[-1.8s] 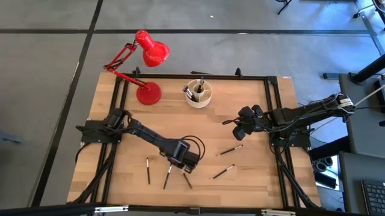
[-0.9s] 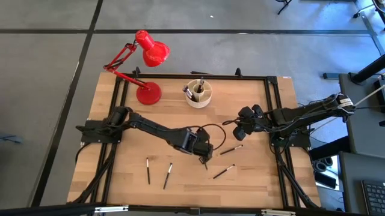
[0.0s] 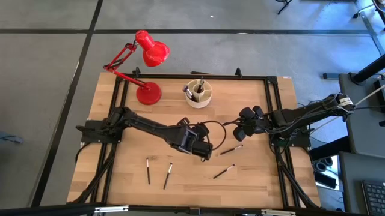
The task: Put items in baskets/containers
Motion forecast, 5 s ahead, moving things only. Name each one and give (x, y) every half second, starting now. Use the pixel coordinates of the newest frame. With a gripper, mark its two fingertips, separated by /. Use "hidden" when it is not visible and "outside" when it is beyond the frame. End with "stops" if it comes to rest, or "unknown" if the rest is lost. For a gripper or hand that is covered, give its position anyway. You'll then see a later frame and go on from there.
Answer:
robot's left gripper: (200, 132)/(200, 132) (201, 116)/(201, 117) (210, 89)/(210, 89) (200, 76)/(201, 76) (191, 77)/(191, 77) (188, 79)/(188, 80) (188, 83)/(189, 83) (189, 87)/(191, 91) (188, 98)/(191, 102) (187, 98)/(190, 101) (183, 140)/(186, 144)

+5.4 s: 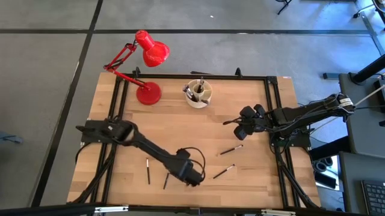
robot's left gripper: (172, 164)/(175, 166) (170, 164)/(173, 168) (165, 163)/(167, 165) (161, 162)/(163, 163) (152, 157)/(154, 158) (147, 159)/(151, 161) (149, 159)/(149, 159) (167, 138)/(167, 138) (194, 115)/(194, 115) (198, 86)/(198, 86) (195, 85)/(196, 86)

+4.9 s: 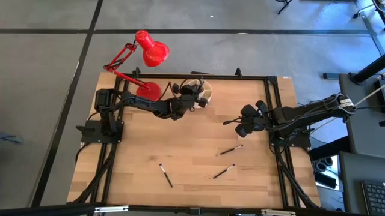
black makeup brush: (166, 175) (166, 175) (166, 175) (166, 175) (166, 175) (167, 173) (175, 150) hidden hidden hidden hidden
robot's left gripper: (196, 84)/(197, 84) (199, 92)/(202, 95) (192, 126)/(194, 132) (165, 160)/(162, 165) (163, 165)/(160, 170) (161, 164)/(159, 166) (167, 149)/(167, 149) (175, 98)/(174, 98) (173, 79)/(173, 80) (181, 82)/(180, 82) (182, 84)/(181, 84)

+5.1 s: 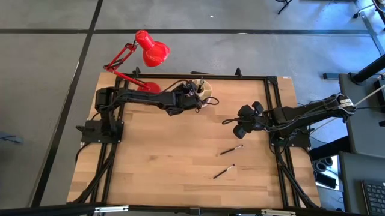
black makeup brush: (232, 149) (232, 149) (232, 149) (232, 149) (232, 149) (225, 130) hidden hidden hidden hidden hidden
robot's left gripper: (183, 84)/(181, 84) (185, 85)/(185, 89) (195, 115)/(196, 118) (197, 125)/(197, 128) (187, 122)/(188, 125) (174, 119)/(175, 122) (171, 120)/(173, 122) stops
robot's right gripper: (235, 119)/(237, 115) (235, 119)/(237, 115) (235, 128)/(237, 125) (243, 146)/(243, 142) (242, 148)/(242, 145) (238, 130)/(238, 130) (230, 82)/(230, 82) (228, 65)/(227, 65) (219, 68)/(219, 68) (211, 71)/(211, 71) (212, 69)/(211, 66)

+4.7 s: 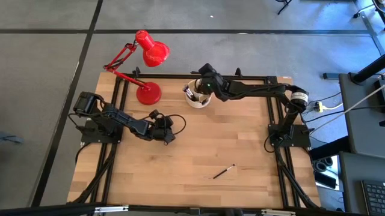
black makeup brush: (224, 172) (224, 172) (224, 172) (224, 172) (223, 161) (222, 143) (220, 125) hidden hidden hidden hidden
robot's right gripper: (212, 70)/(210, 69) (215, 74)/(215, 71) (224, 134)/(223, 130) (232, 164)/(230, 161) (235, 169)/(232, 166) (233, 160)/(233, 160) (229, 119)/(228, 119) (228, 93)/(228, 93) (222, 79)/(222, 79) (216, 74)/(216, 74) (210, 77)/(208, 75)

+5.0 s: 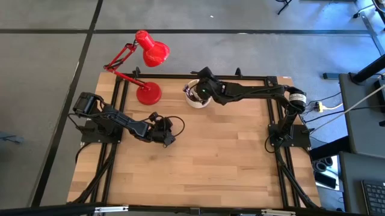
robot's left gripper: (170, 122)/(172, 125) (170, 126)/(172, 128) (173, 128)/(174, 130) (160, 117)/(161, 120) (157, 123)/(158, 126) (150, 118)/(151, 121) (144, 121)/(144, 125) (148, 123)/(148, 126) (152, 124)/(151, 127) (153, 122)/(153, 125) (151, 119)/(151, 122)
robot's right gripper: (210, 77)/(208, 75) (216, 82)/(218, 78) (220, 117)/(220, 117) (236, 116)/(236, 116) (239, 120)/(239, 120) (243, 122)/(243, 122) (246, 121)/(245, 120) (244, 120)/(244, 119) (243, 121)/(243, 121) (242, 125)/(242, 125) (245, 127)/(245, 127)

